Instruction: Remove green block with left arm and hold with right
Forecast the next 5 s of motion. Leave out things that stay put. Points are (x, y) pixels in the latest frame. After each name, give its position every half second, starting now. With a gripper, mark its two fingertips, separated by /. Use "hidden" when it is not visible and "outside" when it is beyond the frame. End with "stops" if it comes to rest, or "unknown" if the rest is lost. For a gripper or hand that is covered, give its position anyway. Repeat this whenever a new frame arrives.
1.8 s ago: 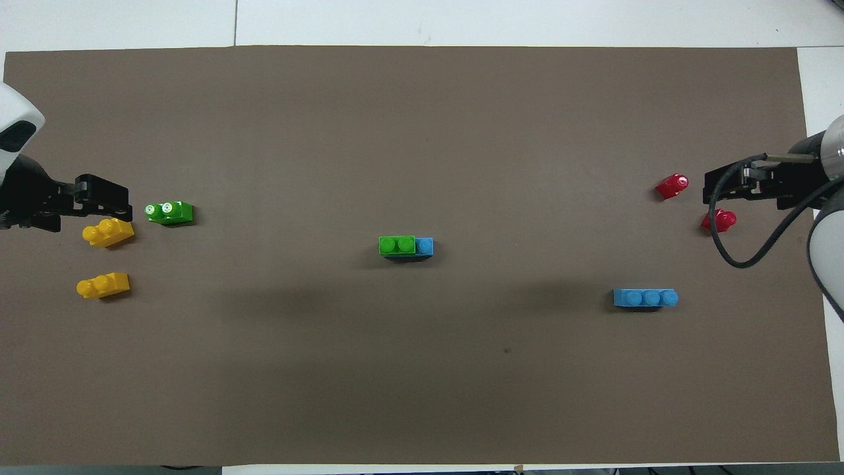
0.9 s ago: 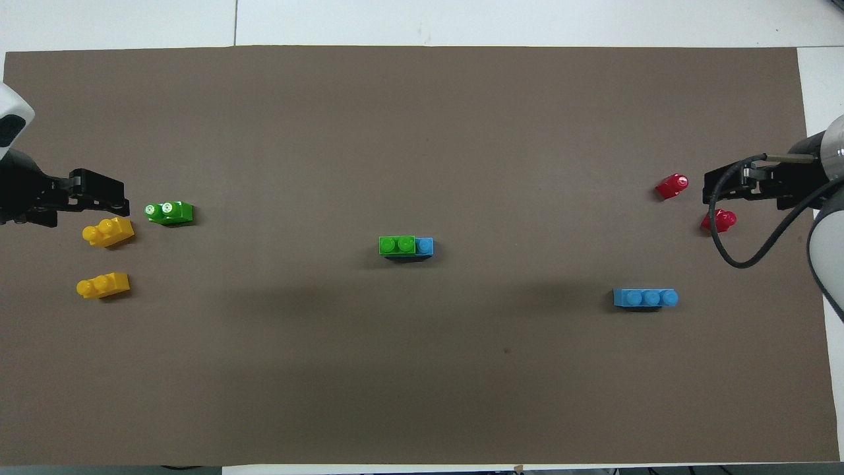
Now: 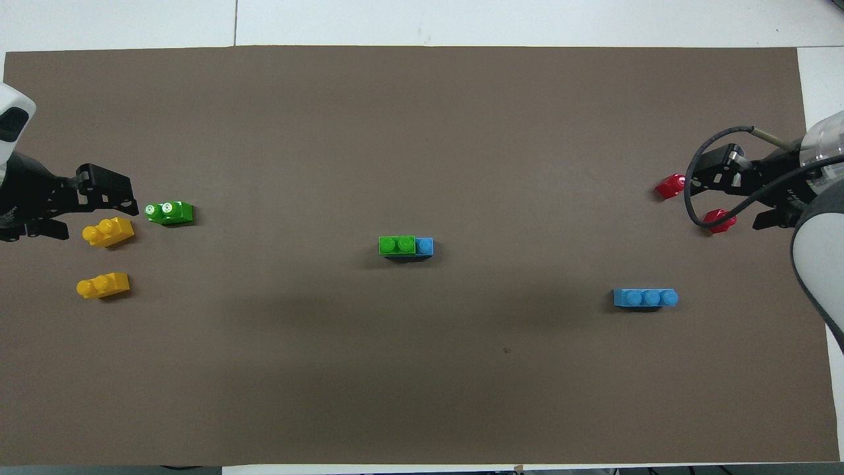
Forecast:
robot's left gripper: (131, 205)/(67, 232) (160, 188)/(114, 237) (203, 190)/(176, 247) (228, 201)/(214, 258) (261, 204)/(256, 260) (301, 213)/(312, 264) (347, 217)/(364, 266) (375, 228)/(392, 274) (378, 217)/(396, 262) (383, 221)/(400, 265) (386, 227)/(401, 271)
robot's right gripper: (738, 228)/(682, 188) (671, 251)/(640, 194) (583, 244)/(571, 184) (517, 253)/(510, 198) (479, 265)/(475, 213) (458, 269)/(456, 219) (447, 269)/(447, 222) (435, 270)/(436, 224) (429, 272)/(430, 226) (422, 270)/(425, 225) (416, 270)/(419, 228)

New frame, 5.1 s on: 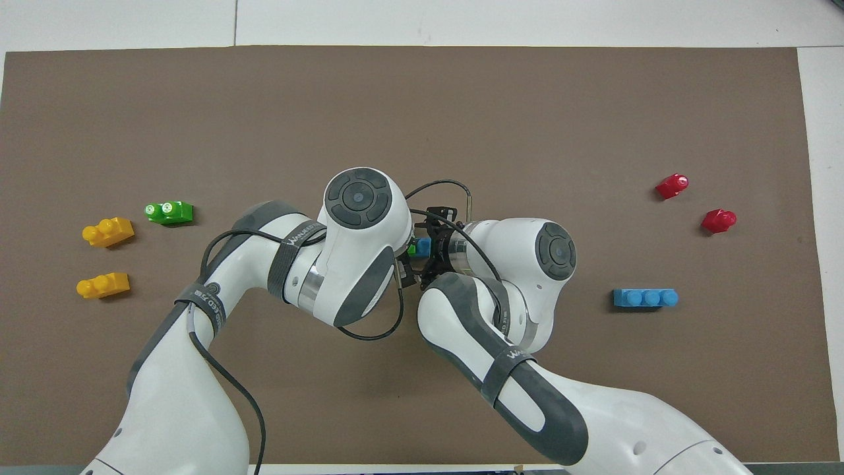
green block: (397, 245) hidden hidden (376, 247) (324, 259) (217, 283) (155, 298) (154, 297) (177, 292) stops
long blue block: (406, 248) (406, 248) (406, 248) (408, 248) (419, 227) (495, 177) (597, 189) (620, 211) (622, 222) (620, 222) (615, 222)
robot's left gripper: (387, 228)/(402, 272) (393, 243)/(398, 259) (393, 243)/(398, 259) (371, 233)/(376, 251) (303, 254)/(301, 274) (183, 280)/(170, 298) (141, 287)/(123, 297) (167, 287)/(150, 291) (188, 287)/(171, 290) stops
robot's right gripper: (416, 268)/(418, 230) (417, 259)/(418, 236) (417, 257)/(417, 238) (418, 255)/(418, 238) (427, 226)/(428, 207) (544, 178)/(544, 157) (630, 195)/(628, 175) (625, 223)/(624, 205) (629, 230)/(627, 213) (625, 230)/(624, 213) (621, 230)/(619, 213)

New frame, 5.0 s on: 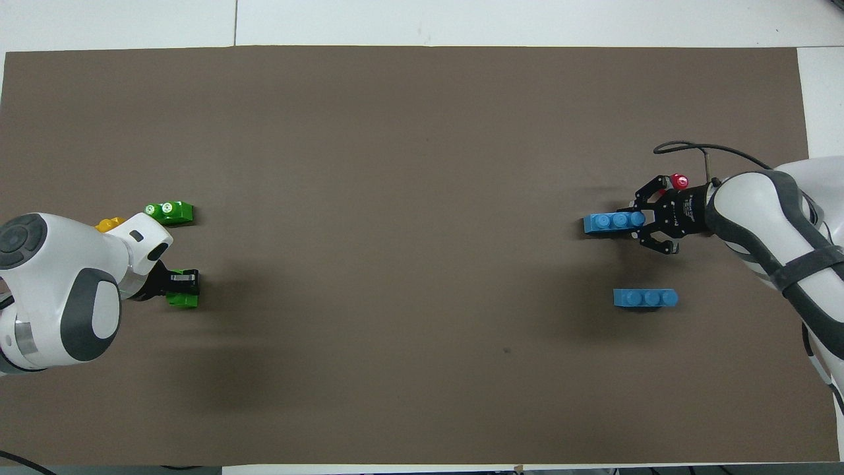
robot's left gripper: (194, 287)/(177, 289) (197, 288)/(163, 291) (176, 256)/(126, 261) (132, 240)/(75, 249) (89, 228)/(23, 237) (91, 231)/(25, 239) (92, 226)/(24, 233) (99, 218)/(31, 224) (106, 219)/(38, 224) stops
robot's right gripper: (621, 230)/(619, 213) (621, 229)/(619, 212) (625, 236)/(621, 201) (637, 223)/(633, 177) (675, 201)/(667, 149) (708, 175)/(680, 124) (750, 178)/(697, 154) (777, 167)/(716, 159) (786, 167)/(723, 160) (792, 170)/(723, 162) (795, 168)/(727, 163)

